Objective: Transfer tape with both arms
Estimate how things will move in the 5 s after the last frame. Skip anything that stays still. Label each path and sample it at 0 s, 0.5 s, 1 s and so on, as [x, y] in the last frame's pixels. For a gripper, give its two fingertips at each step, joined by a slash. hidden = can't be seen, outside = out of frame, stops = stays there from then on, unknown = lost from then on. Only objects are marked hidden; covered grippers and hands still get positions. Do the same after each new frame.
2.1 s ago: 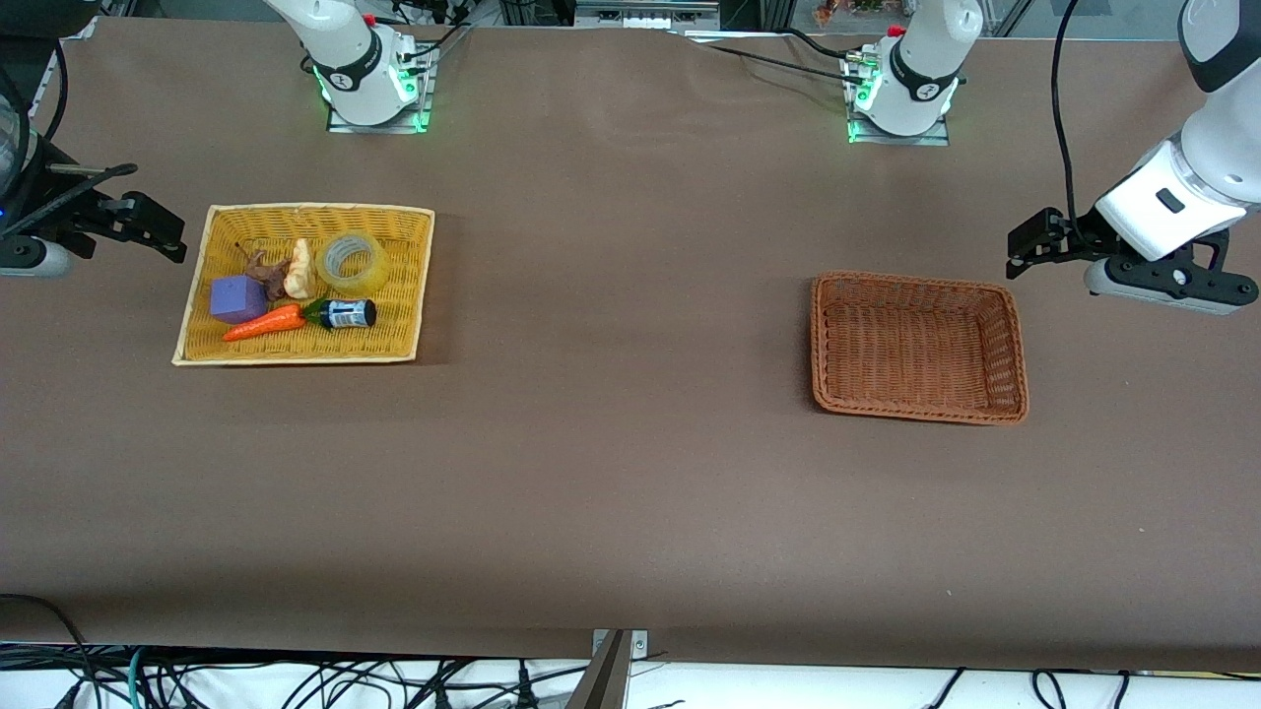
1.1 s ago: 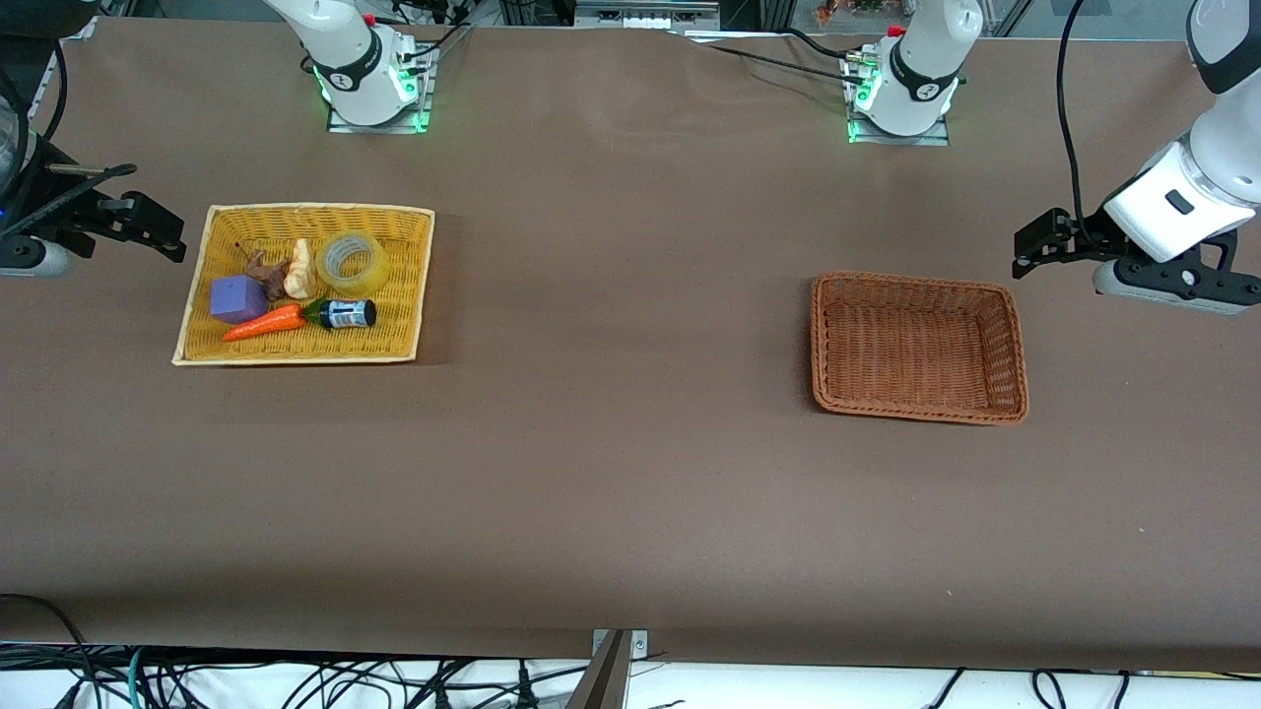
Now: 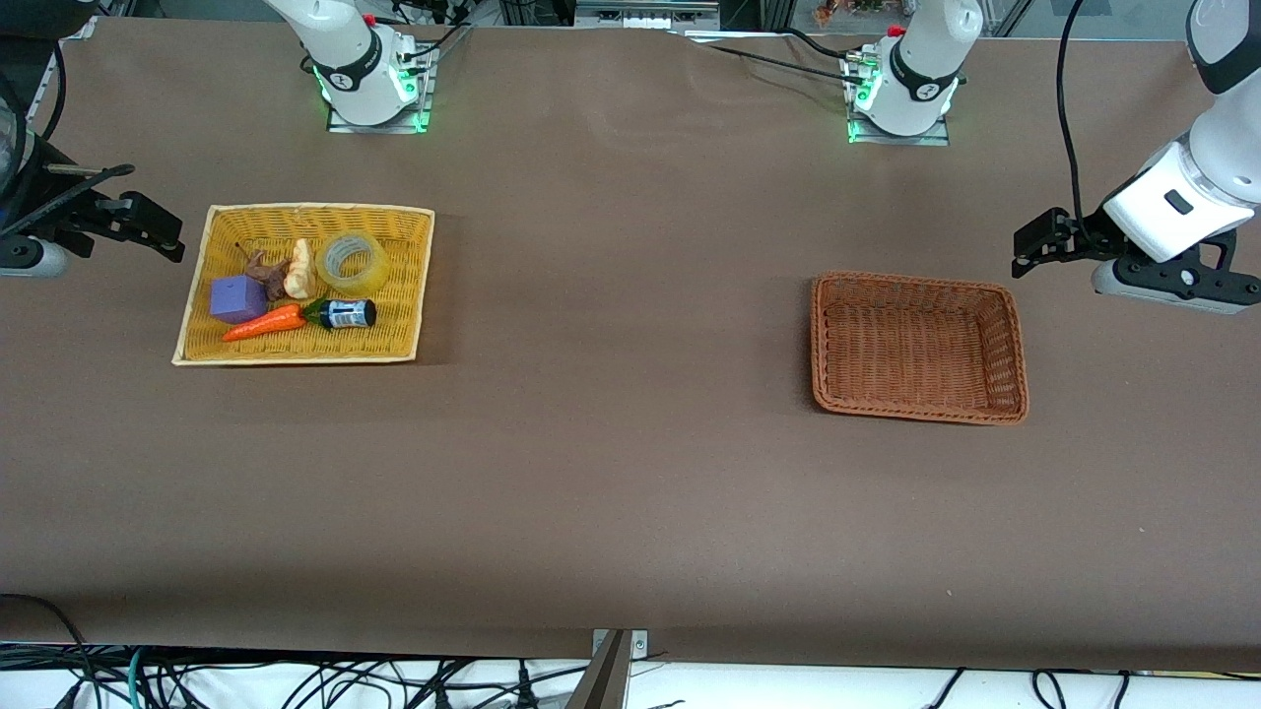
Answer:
robot's right gripper: [94, 250]/[177, 255] [94, 250]/[177, 255] [127, 272]/[205, 276] [224, 295]/[288, 302] [288, 265]/[344, 277] [328, 259]/[378, 271] [345, 262]/[393, 272] [352, 262]/[399, 272] [367, 263]/[396, 269] [377, 266]/[388, 268] [359, 266]/[372, 268]

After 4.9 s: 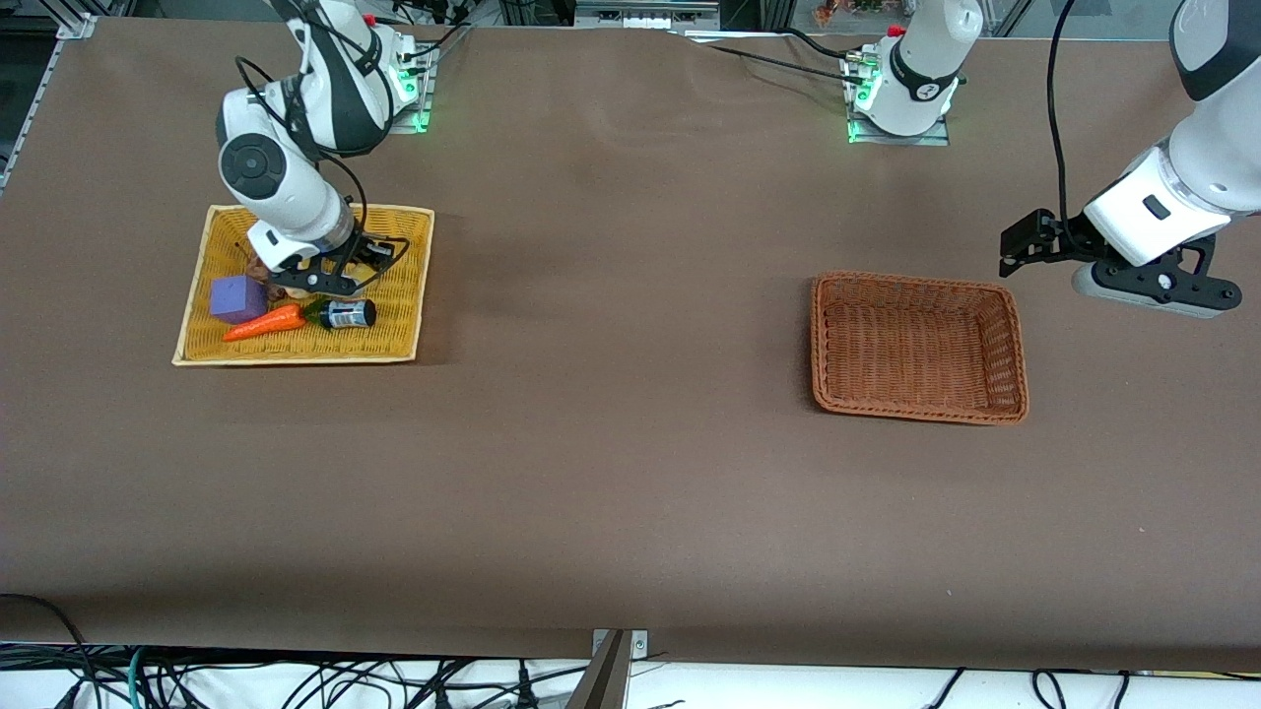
yellow tape roll: [353, 258] [417, 268] [578, 276] hidden hidden [627, 301] [627, 301] [627, 301] [627, 301] [628, 301] [640, 303]
robot's left gripper: [1004, 270]/[1080, 286] [1004, 270]/[1080, 286] [1004, 270]/[1080, 286] [1007, 270]/[1083, 286] [1004, 269]/[1080, 285] [995, 260]/[1069, 276] [880, 264]/[946, 281] [696, 287]/[755, 295] [635, 280]/[686, 292] [641, 299]/[674, 309] [649, 310]/[661, 313]
robot's right gripper: [363, 264]/[375, 266] [434, 269]/[447, 272] [589, 277]/[601, 281] [648, 305]/[660, 309] [640, 304]/[660, 311] [599, 314]/[652, 326] [384, 368]/[453, 370] [127, 362]/[206, 362] [45, 262]/[129, 271] [48, 245]/[130, 254] [51, 248]/[132, 258]

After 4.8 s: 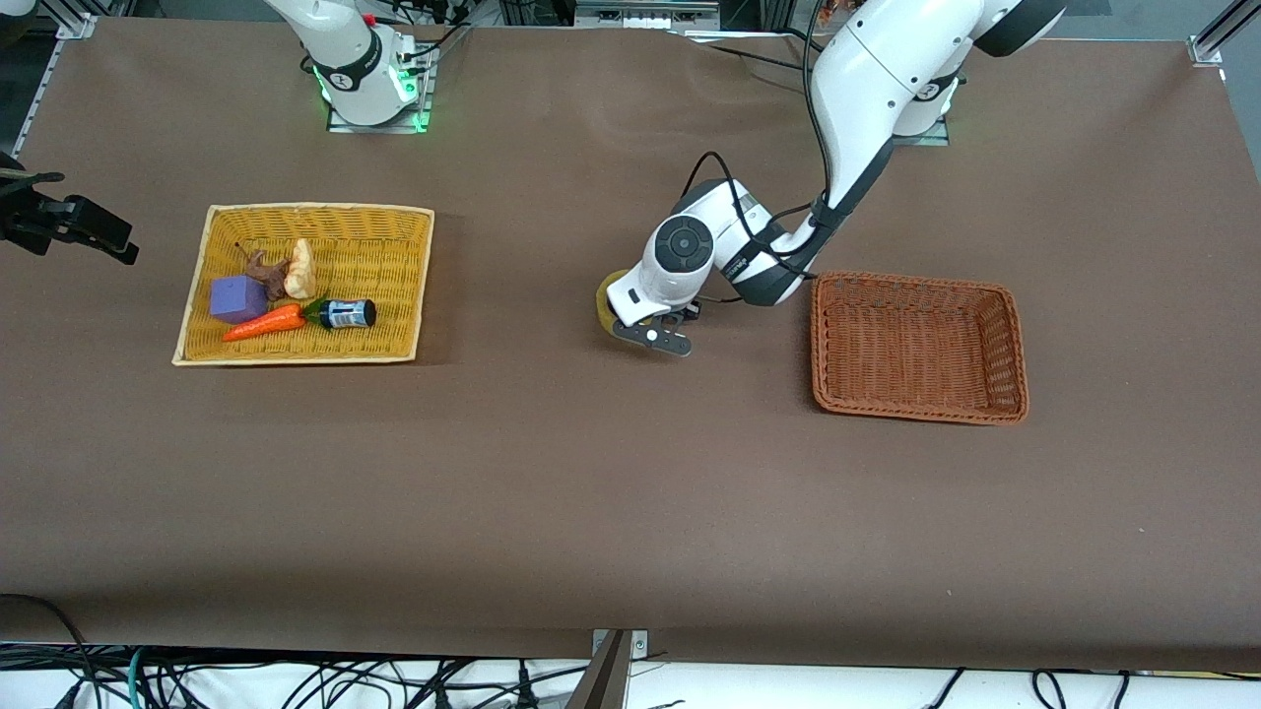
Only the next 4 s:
yellow tape roll: [628, 301] [662, 305] [811, 338] [867, 343] [909, 347] stops
robot's left gripper: [647, 307]/[662, 312] [685, 311]/[697, 314] [839, 341]/[853, 343] [929, 341]/[942, 345] [926, 349]/[958, 363] [922, 316]/[988, 347] [1013, 289]/[1096, 299] [1004, 271]/[1082, 280] [1000, 267]/[1078, 276]

